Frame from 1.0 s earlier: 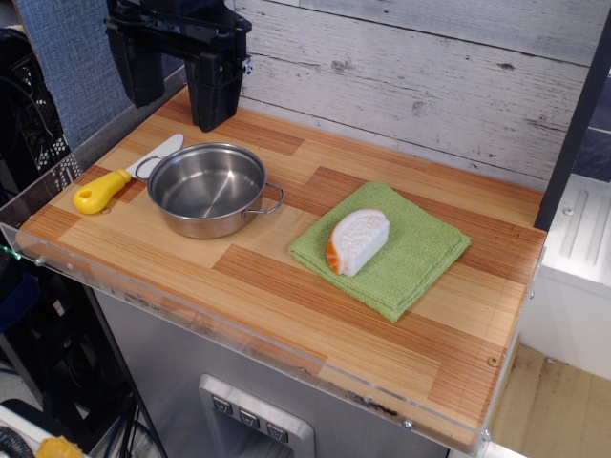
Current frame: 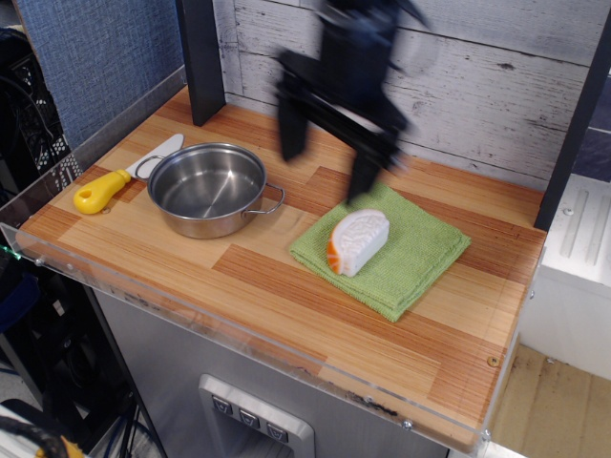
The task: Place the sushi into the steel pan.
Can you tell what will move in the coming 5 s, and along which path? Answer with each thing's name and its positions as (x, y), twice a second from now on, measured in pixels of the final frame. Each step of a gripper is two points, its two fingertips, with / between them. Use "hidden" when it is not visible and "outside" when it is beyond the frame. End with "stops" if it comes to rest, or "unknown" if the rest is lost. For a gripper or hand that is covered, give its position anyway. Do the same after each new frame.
white and orange sushi: (358, 242) (358, 242) (358, 242) (358, 242) (358, 242) (358, 242) (358, 242) (358, 242) (358, 242) (355, 241) (351, 225)
black robot gripper: (291, 156)/(354, 198) (306, 187)/(355, 231) (297, 204)/(346, 244) (286, 218)/(341, 247) (280, 222)/(337, 242) (324, 204)/(385, 232) (326, 205)/(385, 236) (319, 207)/(375, 242) (322, 230)/(376, 270) (313, 247)/(363, 286) (314, 235)/(359, 266)

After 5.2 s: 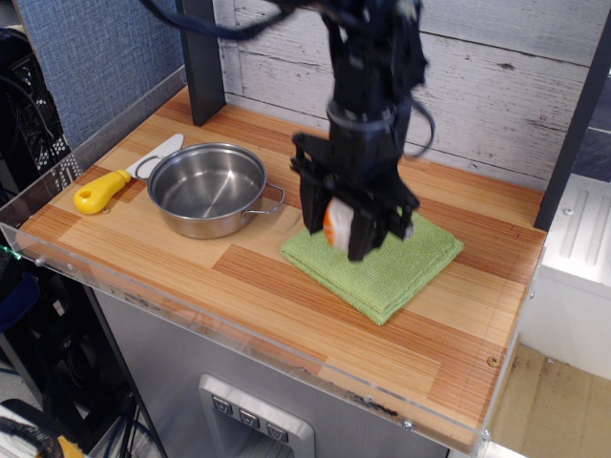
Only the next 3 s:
white and orange sushi: (349, 219) (284, 120) (191, 118) (147, 153) (165, 148) (188, 170) (196, 198)
black robot gripper: (315, 230)/(357, 259) (256, 140)/(302, 158) (163, 136)/(207, 154) (117, 169)/(159, 186) (139, 166)/(181, 180) (154, 149)/(204, 165) (154, 138)/(211, 156)

